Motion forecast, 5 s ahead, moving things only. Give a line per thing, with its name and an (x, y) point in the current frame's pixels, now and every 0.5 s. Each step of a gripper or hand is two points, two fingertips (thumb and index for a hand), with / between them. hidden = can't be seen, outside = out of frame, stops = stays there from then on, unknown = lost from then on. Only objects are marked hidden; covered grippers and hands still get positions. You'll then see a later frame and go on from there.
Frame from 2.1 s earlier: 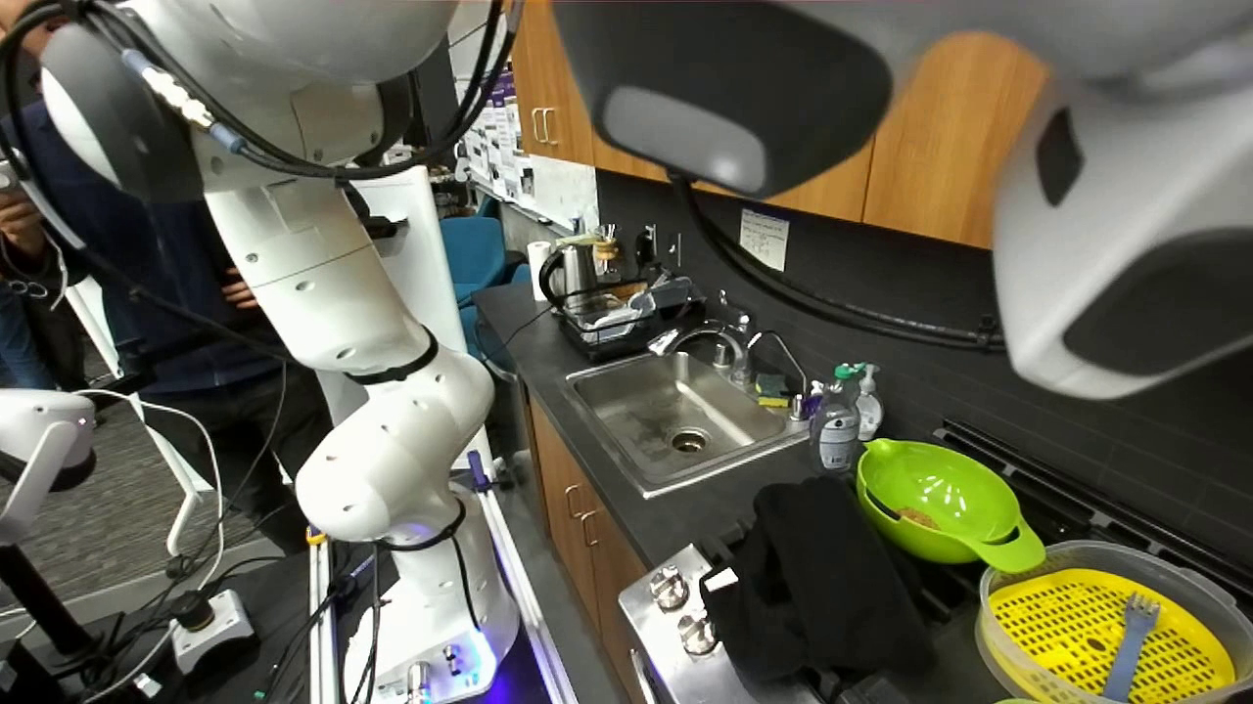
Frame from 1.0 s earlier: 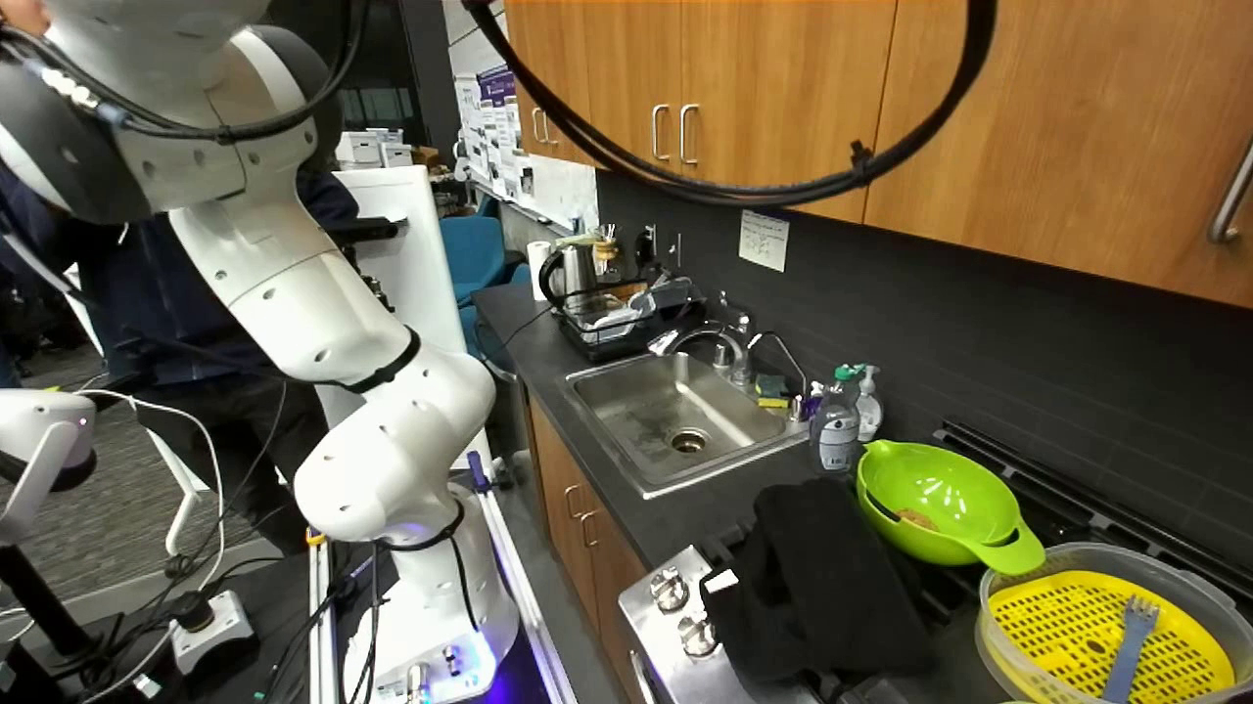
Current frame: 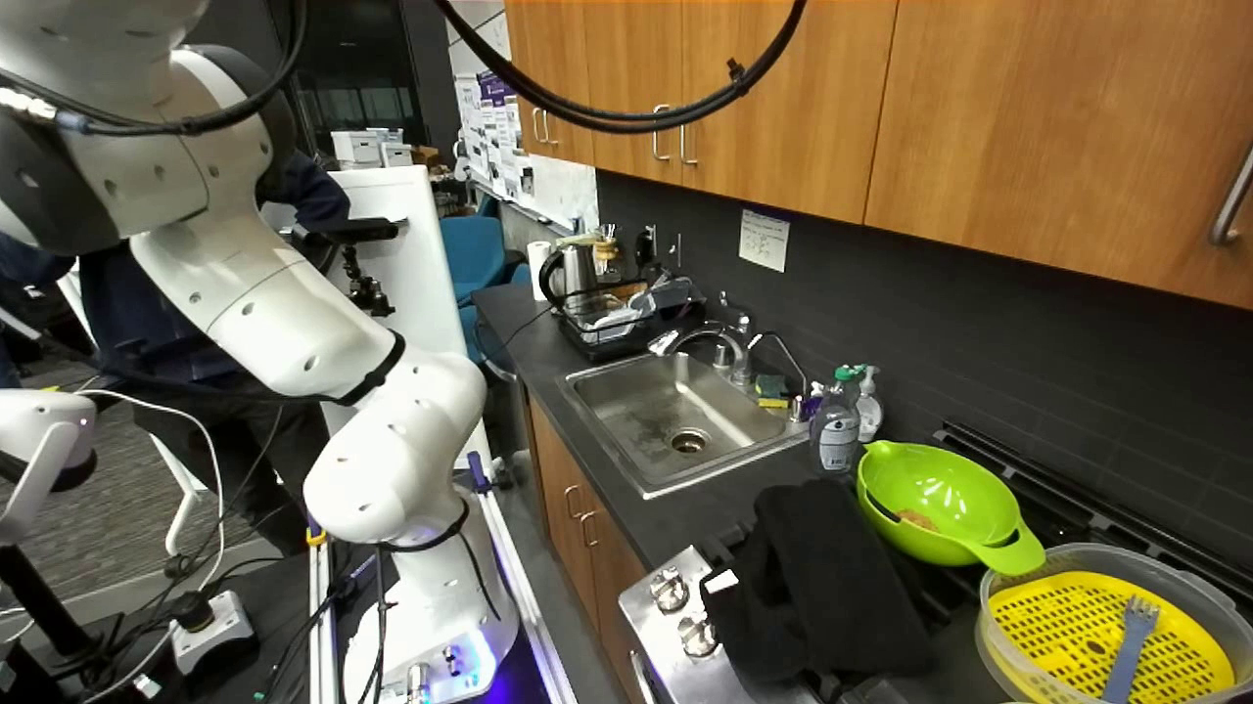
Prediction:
gripper: outside outside (885, 21)/outside (795, 187)/(919, 190) (853, 291)/(988, 276) (925, 347)/(1072, 299) (885, 400)/(1010, 369) (850, 414)/(969, 394) stops

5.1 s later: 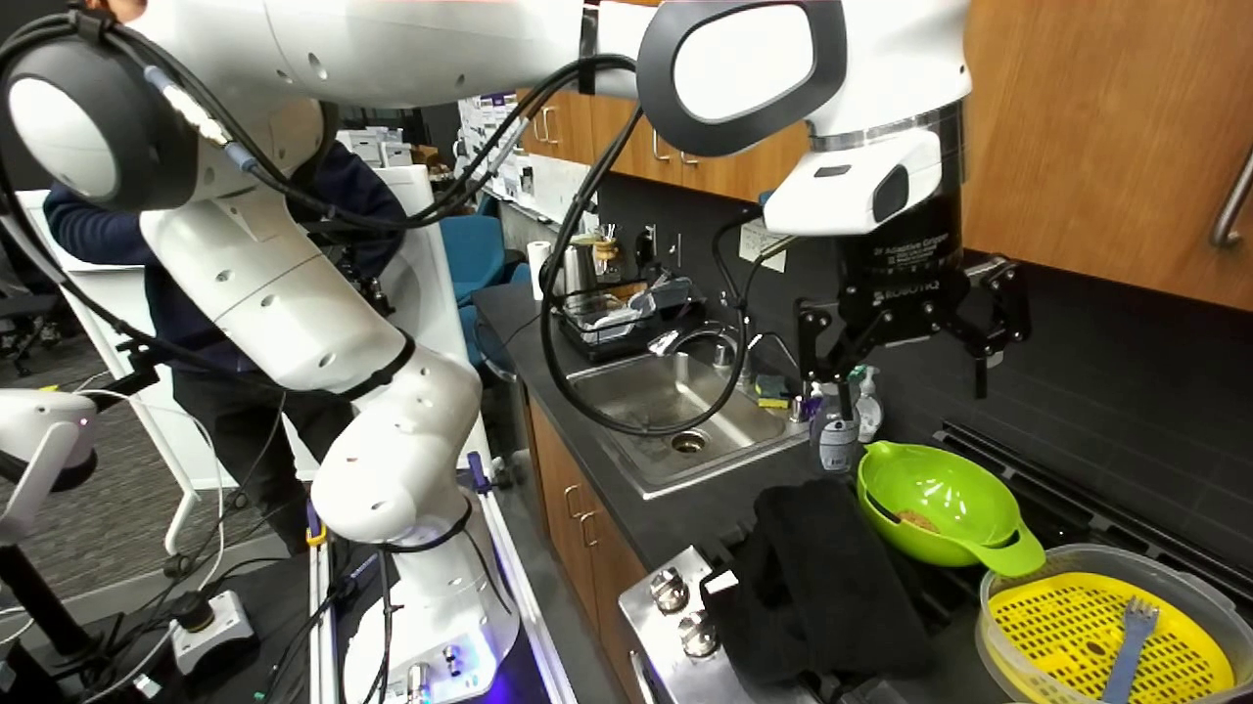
human hand on the left: outside outside outside outside (196, 177)/(222, 191) (187, 170)/(216, 190) (172, 168)/(199, 184) (158, 169)/(186, 180) (147, 170)/(180, 180) (118, 172)/(152, 181) (97, 171)/(129, 183)
gripper: (852, 415)/(972, 394) (929, 416)/(1068, 377) (1014, 426)/(1175, 364) (1160, 432)/outside outside outside outside outside outside outside outside

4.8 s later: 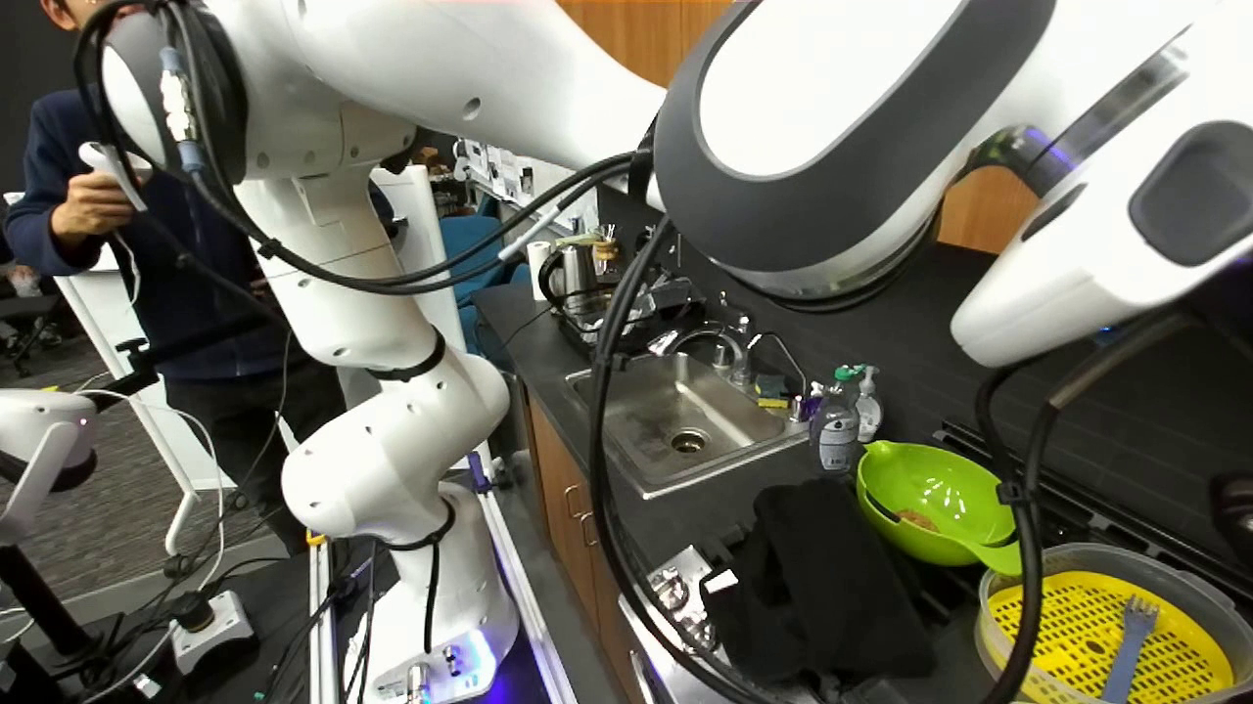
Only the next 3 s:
human hand on the left: (102, 172)/(133, 184) (91, 170)/(124, 182) (118, 172)/(151, 182) (121, 150)/(153, 164) outside outside outside
gripper: outside outside outside outside (1068, 501)/outside (844, 373)/(1009, 372) (781, 375)/(907, 378)

